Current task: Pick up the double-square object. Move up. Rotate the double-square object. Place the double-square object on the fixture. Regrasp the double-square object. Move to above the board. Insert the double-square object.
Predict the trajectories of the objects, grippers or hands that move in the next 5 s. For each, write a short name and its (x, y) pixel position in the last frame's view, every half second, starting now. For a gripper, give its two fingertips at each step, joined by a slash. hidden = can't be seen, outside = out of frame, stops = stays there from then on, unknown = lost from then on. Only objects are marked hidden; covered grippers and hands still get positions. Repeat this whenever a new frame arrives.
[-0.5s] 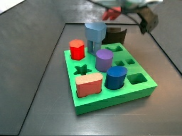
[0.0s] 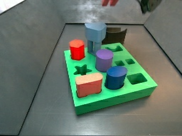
red double-square peg: (111, 1) (107, 2) (102, 2) (96, 4) (92, 7) (92, 8) (103, 10) (117, 14) (124, 17) (131, 20) (134, 21)
gripper: outside outside outside outside outside outside outside outside (137, 2)/(122, 3) (140, 8)/(127, 9) (143, 9)/(130, 10)

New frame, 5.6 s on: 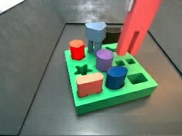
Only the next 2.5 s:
red double-square peg: (138, 23) (140, 31) (135, 36) (138, 35) (135, 41) (133, 46)
gripper: (147, 13)/(135, 13) (148, 21)/(137, 22) (143, 26)/(131, 26) (146, 25)/(135, 25) (144, 30)/(133, 30) (141, 36)/(131, 36)

